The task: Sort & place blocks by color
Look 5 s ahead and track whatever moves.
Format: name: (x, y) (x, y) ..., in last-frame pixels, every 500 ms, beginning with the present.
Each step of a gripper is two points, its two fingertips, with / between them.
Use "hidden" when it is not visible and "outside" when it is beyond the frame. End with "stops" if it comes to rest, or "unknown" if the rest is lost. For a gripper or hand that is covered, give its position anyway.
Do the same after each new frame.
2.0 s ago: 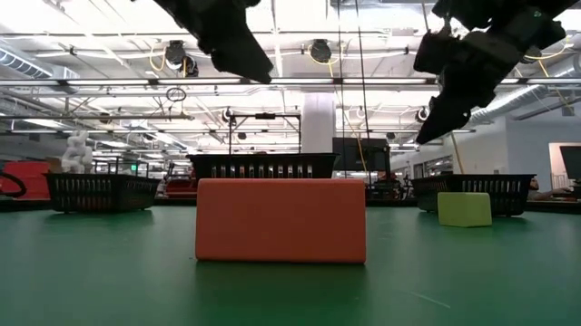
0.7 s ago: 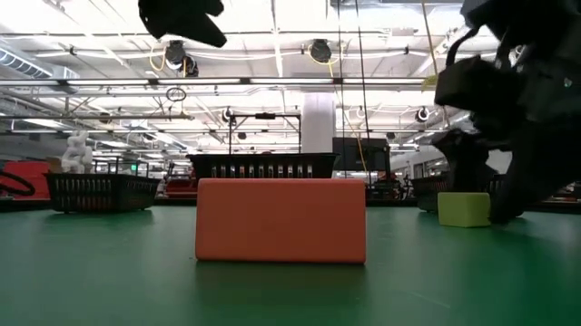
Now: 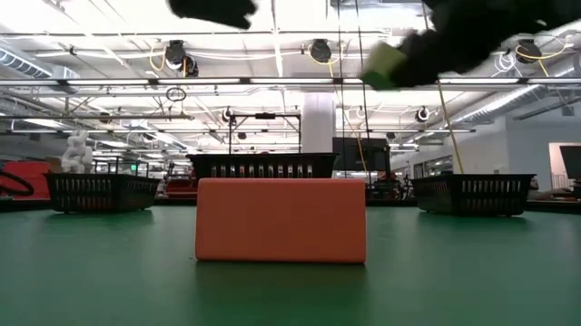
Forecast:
green block: (384, 67) (290, 97) hidden hidden hidden hidden hidden hidden hidden hidden hidden
green block: hidden hidden hidden hidden hidden hidden hidden hidden hidden (488, 91) (391, 123)
robot's left gripper: (249, 27)/(253, 12) (272, 4)/outside (264, 24)/(271, 9) (262, 28)/(269, 12) (263, 26)/(270, 9) (251, 40)/(258, 20) (243, 19)/outside (236, 7)/outside outside outside outside
robot's right gripper: (391, 83)/(380, 90) (299, 109)/(297, 114) (303, 123)/(301, 135) (445, 98)/(429, 121) outside outside outside outside outside (411, 39)/(413, 72) (316, 51)/(320, 67)

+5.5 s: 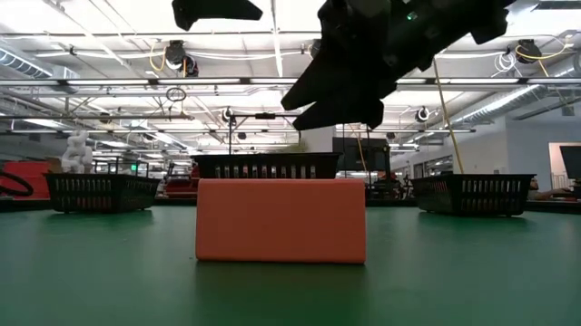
green block: hidden hidden hidden hidden hidden hidden (4, 210) (134, 122) (243, 120) hidden hidden
robot's left gripper: (261, 14)/outside (219, 75)/(227, 54) (87, 60)/outside (24, 129)/outside outside (0, 167)/outside (4, 213)/outside (146, 115)/(111, 113) (265, 115)/(259, 113) (243, 137)/(229, 130) (194, 158)/(181, 160)
robot's right gripper: (290, 109)/(301, 128) (301, 87)/(310, 108) (323, 54)/(321, 78) (330, 66)/(326, 86) (340, 82)/(335, 99) (340, 82)/(335, 99) (344, 87)/(338, 103) (349, 82)/(343, 99) (369, 41)/(361, 67) (388, 53)/(381, 78) (396, 94)/(392, 116)

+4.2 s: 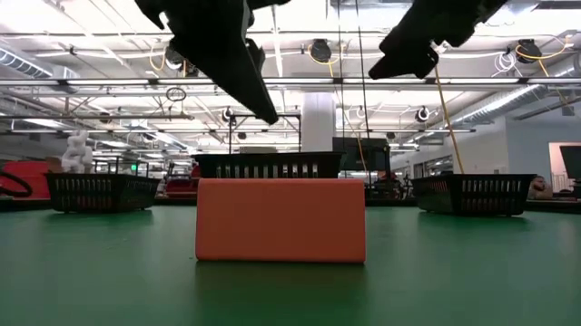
black plastic basket: (269, 190) (269, 190) (269, 190) (269, 190) (269, 190) (279, 191) (290, 191) stops
robot's left gripper: (274, 120)/(264, 112) (200, 147)/(185, 146) (201, 156)/(191, 155) (205, 151)/(194, 146) (199, 166)/(181, 173) (211, 177)/(196, 184) (188, 180)/(168, 188) (162, 133)/(119, 105) (247, 37)/outside (259, 143)/(233, 123) (251, 209)/(220, 225)
robot's right gripper: (382, 52)/(373, 77) (389, 68)/(384, 91) (394, 99)/(388, 121) (393, 114)/(388, 135) stops

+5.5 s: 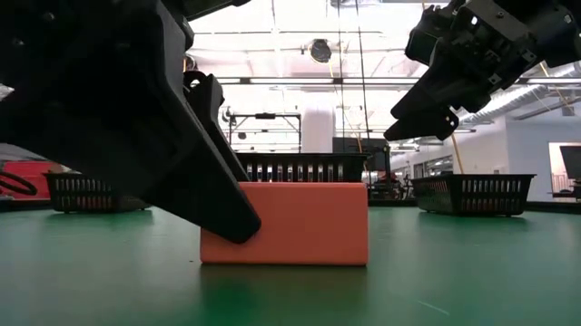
red block: (284, 224) (233, 41) (127, 105) (90, 150) hidden hidden hidden hidden hidden hidden hidden
robot's left gripper: (245, 212)/(233, 218) (217, 51)/(214, 40) (111, 101)/(116, 104) (81, 146)/(88, 151) (95, 150)/(115, 160) (125, 148)/(141, 152) (242, 79)/(248, 68) (245, 78)/(245, 71) (238, 80)/(236, 74) (236, 74)/(236, 74) (234, 73)/(234, 73)
robot's right gripper: (393, 114)/(388, 135) (393, 114)/(389, 135) (393, 114)/(389, 135) (393, 114)/(388, 135) (393, 114)/(388, 135) (393, 115)/(387, 134) (381, 72)/(375, 92) (376, 93)/(378, 105) (370, 96)/(371, 103) (370, 95)/(370, 95) (371, 94)/(371, 94)

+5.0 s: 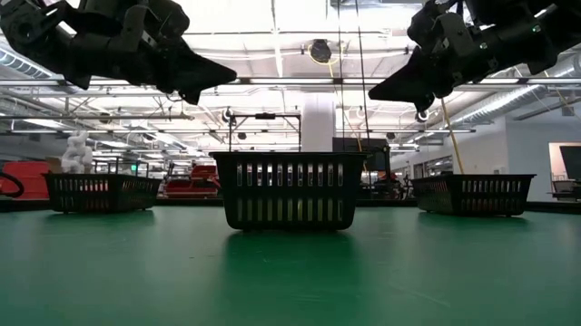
robot's left gripper: (234, 73)/(234, 73) (205, 88)/(205, 88) (171, 86)/(171, 86) (153, 87)/(153, 87) (145, 97)/(145, 97) (141, 92)/(141, 92) (142, 101)/(140, 100) (143, 94)/(143, 94) stops
robot's right gripper: (371, 94)/(371, 94) (408, 84)/(408, 84) (440, 88)/(440, 88) (451, 92)/(451, 92) (451, 94)/(451, 94) (453, 94)/(453, 94) (453, 100)/(453, 100) stops

